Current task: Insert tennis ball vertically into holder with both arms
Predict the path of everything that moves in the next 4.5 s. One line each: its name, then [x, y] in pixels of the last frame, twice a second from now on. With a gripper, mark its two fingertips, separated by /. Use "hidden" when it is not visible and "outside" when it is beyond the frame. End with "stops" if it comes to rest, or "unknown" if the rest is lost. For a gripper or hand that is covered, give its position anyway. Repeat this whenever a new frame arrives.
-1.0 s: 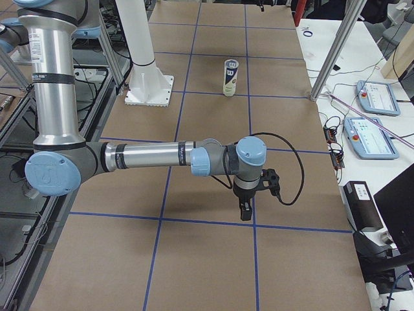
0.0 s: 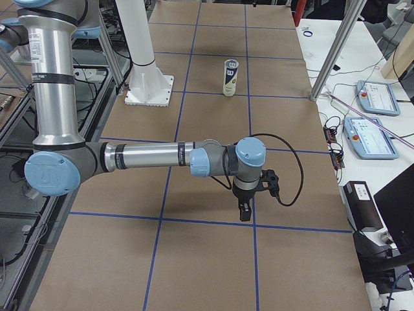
robot's left gripper: [258, 3]/[252, 8] outside outside outside stops
robot's right gripper: [239, 197]/[243, 218] [237, 198]/[240, 220] [235, 200]/[238, 222] [233, 202]/[236, 224] [233, 202]/[237, 224] [236, 198]/[240, 220] stops

